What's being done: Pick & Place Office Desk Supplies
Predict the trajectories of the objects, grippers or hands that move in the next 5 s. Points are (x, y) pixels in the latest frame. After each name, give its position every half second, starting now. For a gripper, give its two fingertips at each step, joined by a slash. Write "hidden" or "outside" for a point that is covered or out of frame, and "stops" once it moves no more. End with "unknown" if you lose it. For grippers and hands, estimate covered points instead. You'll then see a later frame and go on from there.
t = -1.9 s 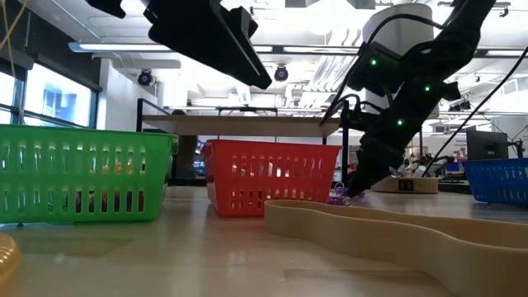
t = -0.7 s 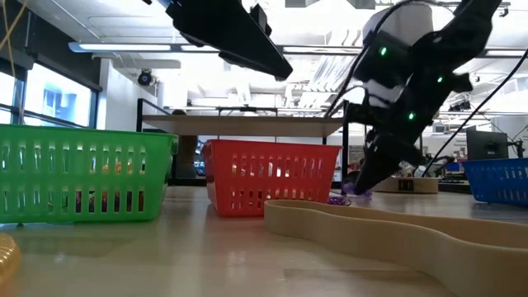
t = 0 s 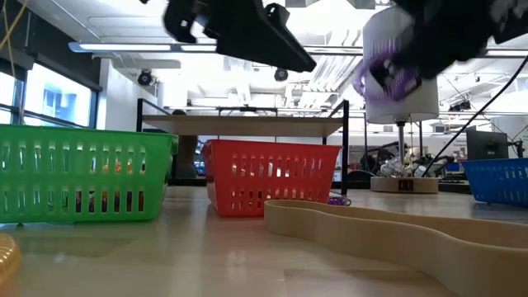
purple spiral coil keychain: (386, 76) (375, 45) (373, 47) (371, 48) (372, 49) (370, 50) (315, 41) (183, 2) (111, 86) (108, 137) (111, 151)
robot's left gripper: (311, 68)/(303, 69) (330, 35)/(322, 33) (358, 54)/(354, 53) (366, 43)/(362, 39) (364, 46)/(362, 42) (361, 47)/(361, 46) (337, 21)/(337, 21) outside (118, 82)/(118, 82) (114, 129)/(113, 129) (123, 132)/(118, 128)
robot's right gripper: (397, 61)/(397, 62) (392, 26)/(392, 27) (388, 27)/(387, 27) (388, 30)/(387, 31) (386, 31)/(385, 32) (391, 26)/(386, 31) (374, 34)/(349, 66) (381, 33)/(349, 69) stops

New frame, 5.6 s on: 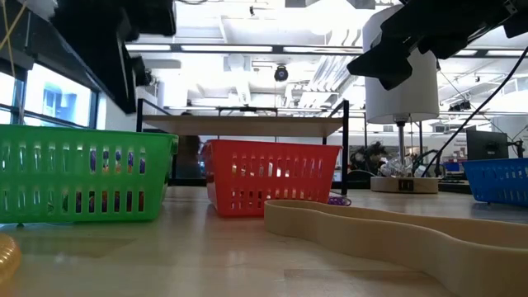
robot's left gripper: (132, 109)/(123, 95) (122, 81)/(117, 65) (111, 102)/(104, 81) (55, 116)/(52, 112) (12, 114)/(31, 116) outside outside outside outside outside outside
robot's right gripper: (382, 30)/(350, 69) (382, 30)/(350, 69) (382, 31)/(351, 69) (382, 31)/(350, 69) (382, 30)/(351, 69) (384, 29)/(352, 68) (394, 25)/(357, 67) (402, 21)/(362, 65) stops

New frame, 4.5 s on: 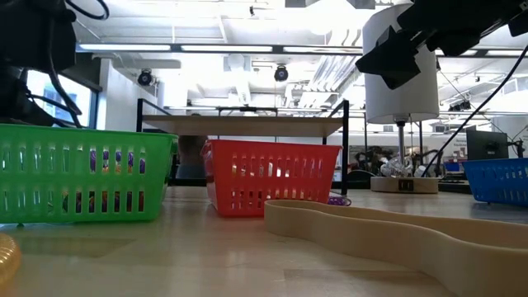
yellow spiral coil keychain: hidden hidden hidden hidden (116, 117) (128, 145) (116, 162) stops
robot's left gripper: outside outside outside (46, 143)/(46, 143) (136, 98)/(136, 98) (128, 136)/(128, 136) (125, 138)/(125, 138) (127, 137)/(125, 136) (146, 116)/(147, 111) (161, 107)/(160, 104) (169, 105)/(168, 103)
robot's right gripper: (400, 22)/(361, 65) (400, 22)/(361, 65) (400, 22)/(361, 65) (400, 23)/(360, 65) (398, 20)/(359, 63) (399, 20)/(359, 63) (399, 20)/(359, 63) (399, 20)/(360, 64) (394, 23)/(357, 65) (350, 119)/(354, 127) (336, 134)/(346, 145)

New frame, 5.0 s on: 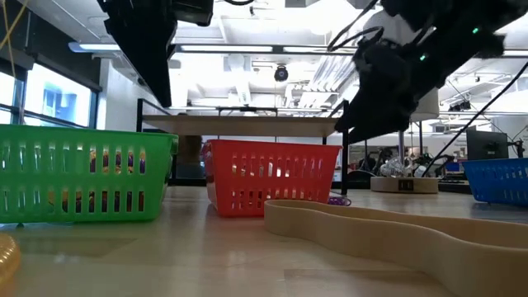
tan rubber band: hidden hidden hidden hidden hidden hidden (355, 144) (375, 64) (431, 89) (484, 108) (506, 121)
robot's left gripper: (169, 105)/(168, 103) (175, 104)/(175, 103) (178, 103)/(178, 102) (181, 102)/(181, 101) (184, 101)/(184, 100) (185, 101)/(186, 99) (187, 100)/(187, 98) (190, 99)/(190, 97) (198, 97)/(199, 95) stops
robot's right gripper: (336, 134)/(346, 145) (308, 165)/(316, 172) (304, 182)/(315, 184) (307, 203)/(317, 201) (307, 207)/(312, 205) (312, 198)/(312, 198) (338, 128)/(338, 128) (378, 44)/(378, 44) (431, 64)/(431, 64) (494, 82)/(494, 82) outside

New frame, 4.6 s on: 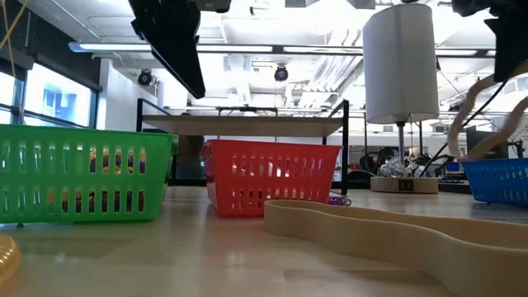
tan rubber band: (495, 111) (508, 123) (521, 135) (523, 135) (519, 132) (504, 130) (508, 139) (517, 151) (524, 162) (522, 167) hidden
blue plastic basket: (508, 182) (508, 182) (508, 182) (508, 182) (508, 182) (508, 182) (508, 182) (508, 182) (508, 182) (508, 182) (497, 181)
robot's left gripper: (201, 97)/(201, 94) (200, 96)/(201, 94) (201, 96)/(202, 93) (205, 95)/(206, 91) (210, 96)/(211, 94) (211, 96)/(213, 93) (211, 96)/(213, 93) (209, 94)/(209, 91) (204, 91)/(203, 87) stops
robot's right gripper: (498, 82)/(499, 82) outside outside outside outside (505, 101)/(505, 101) outside outside outside outside outside

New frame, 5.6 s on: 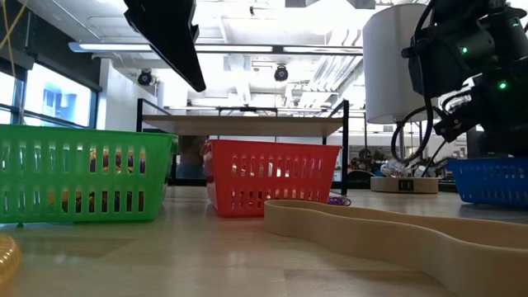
purple spiral coil keychain: (334, 201) (334, 201) (334, 201) (334, 201) (334, 201) (334, 201) (334, 201) (342, 196) (364, 185) (366, 92) (359, 50)
robot's left gripper: (202, 90)/(201, 86) (202, 90)/(200, 87) (200, 93)/(198, 90) (202, 93)/(201, 90) (202, 93)/(200, 90) (201, 96)/(199, 93) (197, 109)/(195, 108) (200, 108)/(197, 106) (224, 93)/(223, 89) (282, 43)/(283, 35) (321, 64)/(327, 59)
robot's right gripper: outside outside outside (414, 78)/(410, 85) (347, 170)/(345, 169) (325, 180)/(322, 180) (322, 219)/(319, 213) (327, 227)/(327, 226) (353, 178)/(352, 177) (364, 77)/(364, 77) (360, 25)/(360, 25)

